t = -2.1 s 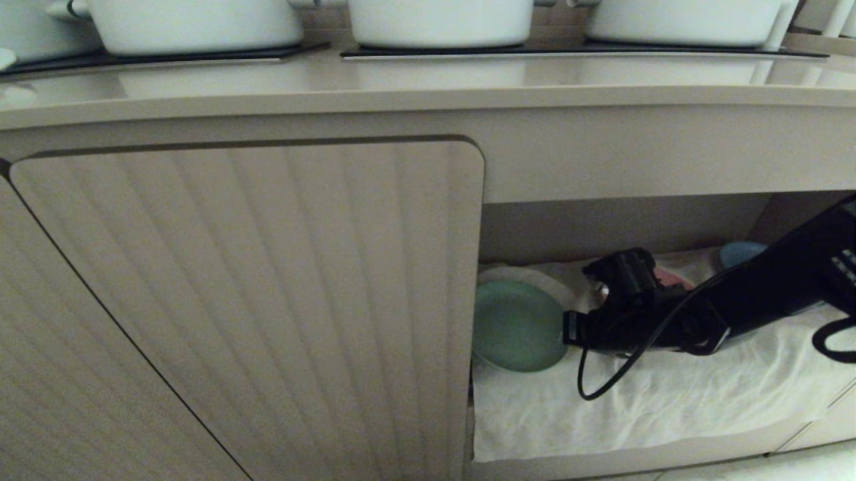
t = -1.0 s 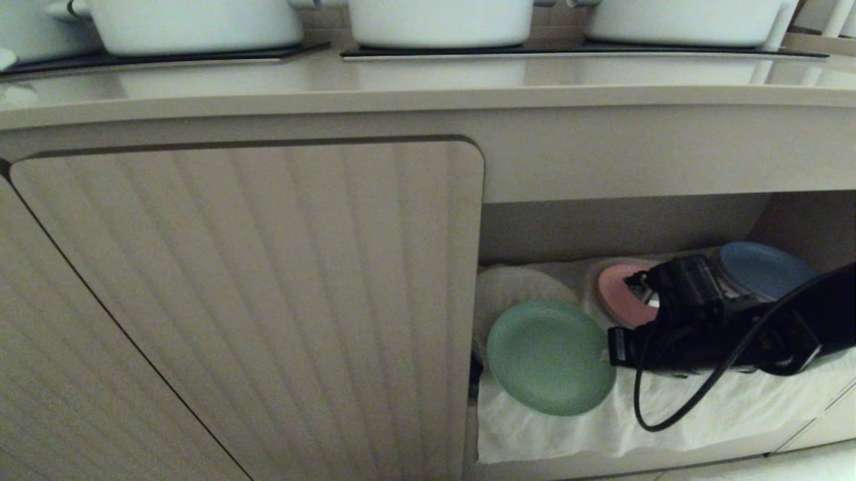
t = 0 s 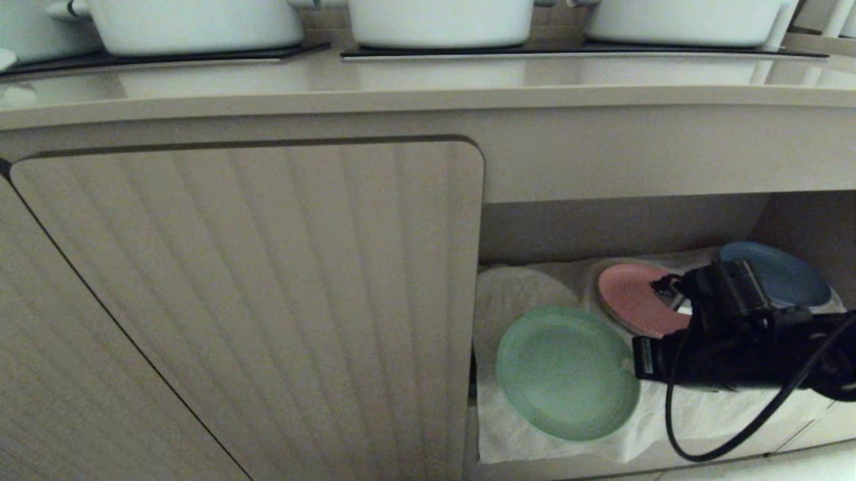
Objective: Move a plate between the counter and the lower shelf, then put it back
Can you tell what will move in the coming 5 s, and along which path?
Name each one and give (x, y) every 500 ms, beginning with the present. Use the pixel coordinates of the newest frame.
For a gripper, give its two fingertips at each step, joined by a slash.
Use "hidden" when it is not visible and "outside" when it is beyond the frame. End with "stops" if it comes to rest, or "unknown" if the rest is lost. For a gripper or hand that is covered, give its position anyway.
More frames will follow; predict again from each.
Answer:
green plate: (568, 373) (583, 398) (609, 432) (634, 468) (644, 480) (651, 480) stops
robot's right gripper: (626, 371)/(629, 371) (644, 394)/(648, 394) (675, 429)/(679, 430) (713, 474)/(718, 475) outside outside outside stops

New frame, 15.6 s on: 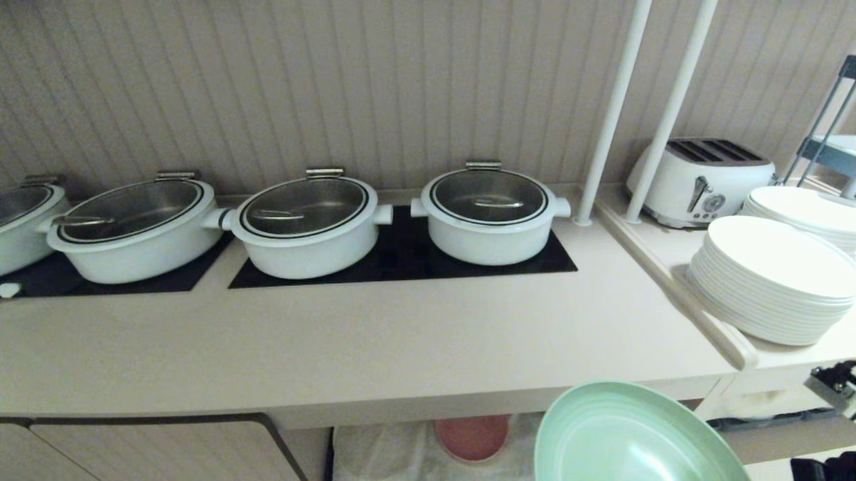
green plate: (643, 477) (638, 459) (631, 446) (617, 418) (585, 373) (552, 337) (538, 331) (524, 325) stops
robot's right gripper: outside (722, 476)/(726, 478) (713, 463)/(717, 465) (693, 431)/(697, 433) (648, 373)/(652, 375) (605, 341)/(608, 343) (579, 333)/(582, 334) (570, 330)/(573, 331) (566, 329)/(572, 331) (553, 322)/(584, 337) (559, 313)/(599, 333)

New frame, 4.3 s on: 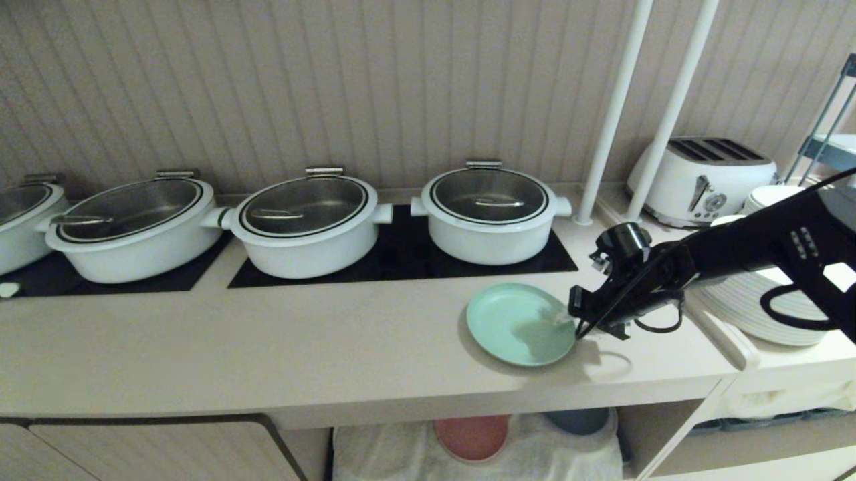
robot's right gripper: (558, 324)/(579, 335) (555, 318)/(592, 337) (568, 311)/(612, 331) (598, 310)/(626, 321) (664, 290)/(666, 291) (746, 301)/(749, 301) (788, 384)/(791, 383) (846, 440)/(850, 439) outside outside outside

